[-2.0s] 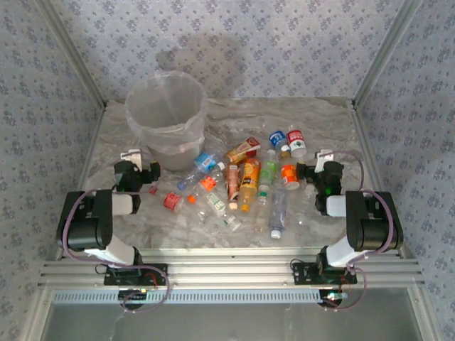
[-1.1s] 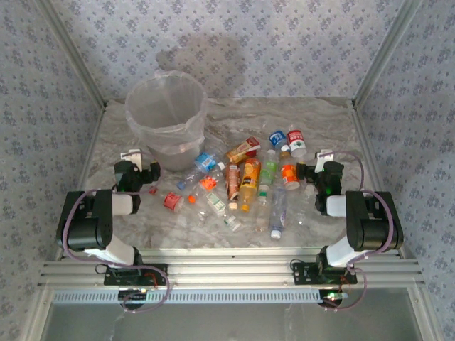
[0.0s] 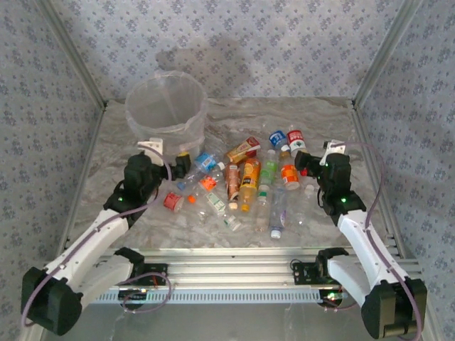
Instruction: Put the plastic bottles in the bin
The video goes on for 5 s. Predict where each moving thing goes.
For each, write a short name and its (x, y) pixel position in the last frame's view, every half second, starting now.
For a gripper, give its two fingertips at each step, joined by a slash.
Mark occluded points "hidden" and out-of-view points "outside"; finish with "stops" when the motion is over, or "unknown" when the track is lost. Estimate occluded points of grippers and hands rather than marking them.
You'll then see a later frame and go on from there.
clear unlabeled bottle with white cap: (304, 212) (304, 212) (304, 212) (304, 212) (304, 212) (305, 212) (305, 204) (294, 174) (275, 161) (270, 160) (267, 159)
robot's left gripper: (160, 151)/(185, 153) (216, 147)/(235, 161) (232, 152)/(247, 172) (232, 158)/(246, 178) (233, 159)/(247, 178) (234, 161)/(249, 180) (233, 162)/(250, 177) (241, 176)/(259, 181) (251, 167)/(267, 172) (254, 169)/(269, 174) (260, 173)/(272, 177)
robot's right gripper: (303, 152)/(329, 158) (303, 166)/(322, 173) (305, 191)/(322, 199) (301, 194)/(319, 204) (300, 194)/(316, 203) (301, 195)/(315, 202) (305, 185)/(317, 191) (287, 154)/(301, 159) (265, 146)/(279, 150) (261, 145)/(274, 149) (258, 144)/(271, 148)

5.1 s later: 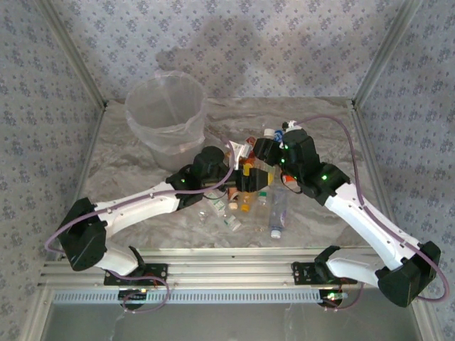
clear unlabeled bottle with white cap: (267, 158) (265, 157) (264, 156) (238, 134) (210, 115) (182, 99) (170, 100) (170, 109) (170, 118) (170, 124) (169, 130)
robot's left gripper: (260, 173)/(272, 177) (262, 174)/(271, 176) (260, 171)/(268, 173) (239, 158)/(248, 160) (196, 119)/(209, 121) (170, 110)/(185, 112) (160, 111)/(174, 114) (166, 121)/(179, 123) (167, 128)/(179, 130) (169, 135)/(182, 137) (169, 136)/(185, 138)
robot's right gripper: (258, 143)/(271, 147) (258, 143)/(271, 147) (255, 143)/(278, 150) (264, 159)/(285, 156) (263, 165)/(284, 160) (264, 168)/(286, 162) (264, 169)/(286, 163) (264, 170)/(286, 164) (266, 168)/(289, 164) (267, 171)/(291, 168) (267, 172)/(291, 170)

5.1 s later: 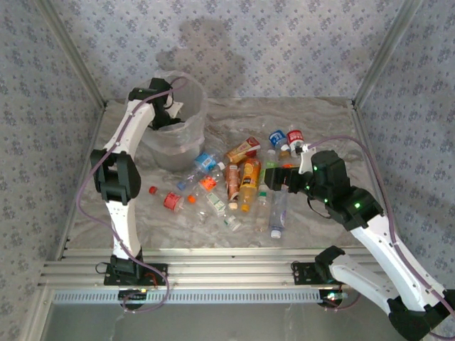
clear bottle with orange label and gold cap: (289, 171) (289, 171) (289, 171) (289, 171) (289, 171) (289, 171) (289, 171) (289, 171) (289, 170) (287, 164) (281, 156)
robot's left gripper: (169, 136)/(185, 138) (167, 126)/(186, 128) (156, 111)/(180, 112) (192, 130)/(213, 145) (216, 150)/(232, 167) (219, 156)/(236, 172) (219, 158)/(236, 174) (220, 158)/(236, 174) (220, 158)/(237, 174) (220, 157)/(237, 173) (225, 154)/(243, 159)
robot's right gripper: (267, 172)/(291, 170) (268, 171)/(292, 170) (274, 169)/(298, 169) (283, 172)/(303, 174) (281, 176)/(300, 177) (281, 177)/(301, 176) (281, 178)/(300, 178) (282, 178)/(299, 178) (283, 178)/(298, 178) (283, 174)/(297, 173) (276, 167)/(290, 166)

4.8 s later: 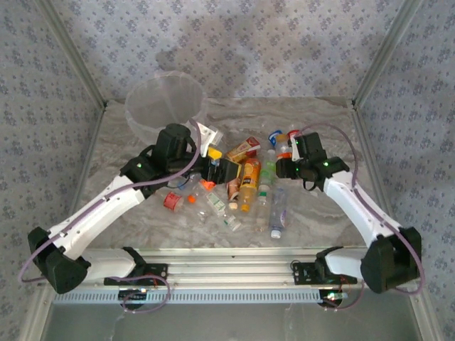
clear bottle with orange label and gold cap: (285, 156) (274, 155) (264, 153) (255, 152) (254, 152) (251, 147) (232, 132) (197, 112) (164, 96) (166, 107) (170, 119)
robot's left gripper: (222, 156)/(240, 167) (234, 150)/(252, 149) (241, 153)/(259, 147) (248, 153)/(262, 147) (251, 152)/(259, 147) (250, 150)/(258, 147) (235, 124)/(245, 126) (192, 101)/(205, 107) (157, 82)/(172, 87) (162, 97)/(174, 101) (166, 113)/(177, 116)
robot's right gripper: (280, 168)/(294, 168) (266, 168)/(278, 166) (256, 168)/(267, 165) (252, 168)/(263, 165) (252, 167)/(262, 164) (246, 168)/(264, 162) (259, 167)/(276, 155) (261, 167)/(279, 155) (262, 167)/(282, 157) (265, 173)/(285, 162) (268, 176)/(288, 166)

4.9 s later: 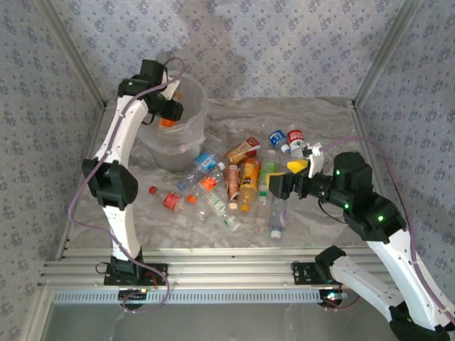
clear bottle with orange label and gold cap: (169, 117) (172, 128) (173, 139) (173, 143) (173, 144) hidden hidden hidden hidden hidden hidden
robot's left gripper: (165, 111)/(177, 114) (168, 124)/(179, 128) (171, 138)/(182, 141) (169, 136)/(185, 140) (163, 117)/(183, 120) (161, 113)/(181, 115) (201, 134)/(217, 146) (225, 158)/(237, 174) (223, 156)/(236, 173) (224, 158)/(238, 173) (226, 161)/(239, 175)
robot's right gripper: (267, 176)/(287, 166) (267, 176)/(288, 166) (267, 177)/(288, 168) (267, 177)/(287, 169) (267, 175)/(288, 169) (271, 173)/(291, 170) (278, 182)/(298, 185) (278, 208)/(295, 213) (274, 214)/(290, 219) (272, 217)/(288, 222) (273, 220)/(287, 224)

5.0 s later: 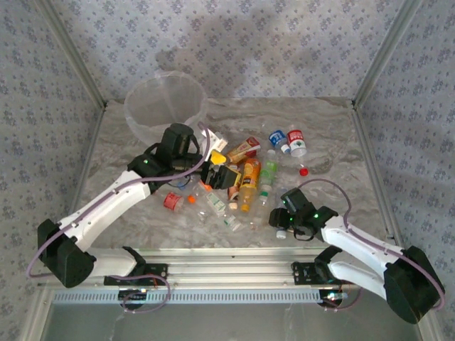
bluish bottle with purple label and white cap: (282, 212) (281, 204) (274, 184) (263, 171) (255, 167) (250, 168) (247, 170) (226, 147) (201, 119) (176, 91) (175, 92)
robot's left gripper: (226, 161)/(239, 175) (226, 163)/(241, 175) (227, 158)/(245, 169) (234, 159)/(252, 165) (244, 159)/(261, 160) (250, 161)/(260, 160) (249, 162)/(257, 160) (237, 145)/(245, 146) (194, 103)/(205, 105) (169, 77)/(182, 81) (173, 85)/(185, 88)
robot's right gripper: (273, 220)/(287, 224) (273, 215)/(285, 218) (267, 191)/(280, 192) (255, 181)/(266, 180) (247, 180)/(257, 178) (243, 183)/(252, 180) (240, 184)/(250, 180) (239, 184)/(256, 176) (249, 183)/(265, 171) (251, 184)/(268, 173) (254, 186)/(271, 175)

